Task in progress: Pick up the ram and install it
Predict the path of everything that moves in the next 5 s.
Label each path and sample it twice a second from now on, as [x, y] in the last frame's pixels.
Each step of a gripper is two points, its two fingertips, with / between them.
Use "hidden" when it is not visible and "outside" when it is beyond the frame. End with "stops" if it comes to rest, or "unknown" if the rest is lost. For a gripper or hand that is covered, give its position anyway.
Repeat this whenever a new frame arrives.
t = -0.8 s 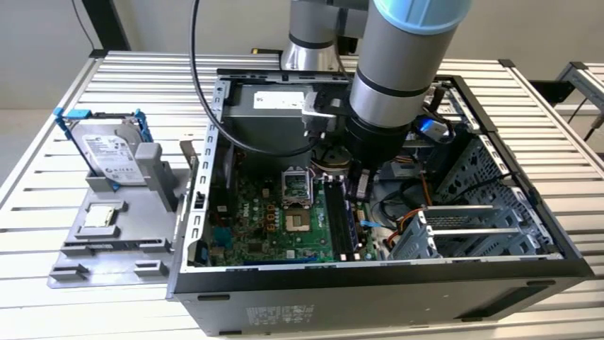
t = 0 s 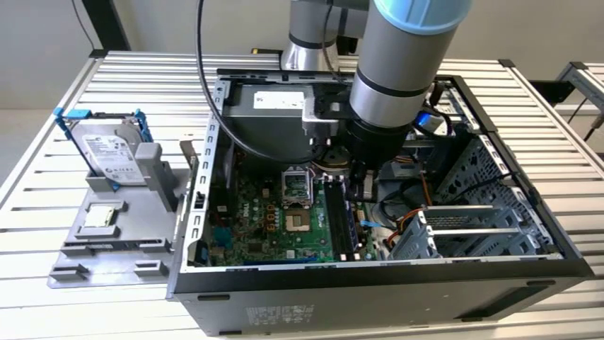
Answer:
gripper: [350, 197]/[350, 197] [350, 197]/[350, 197] [350, 197]/[350, 197] [350, 197]/[350, 197] [350, 199]/[350, 199] [351, 201]/[351, 201] [352, 207]/[352, 207] [353, 208]/[353, 208] [352, 210]/[352, 210] stops

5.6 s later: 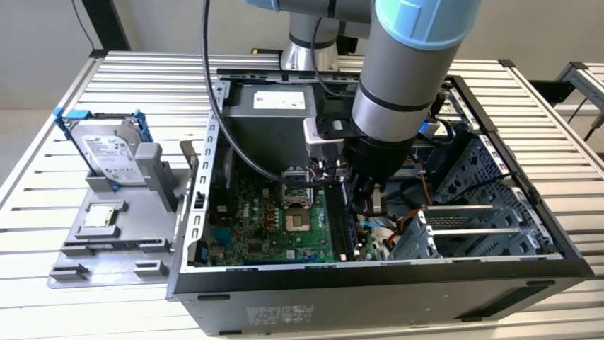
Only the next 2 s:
gripper: [352, 209]/[352, 209] [354, 205]/[354, 205] [355, 201]/[355, 201] stops

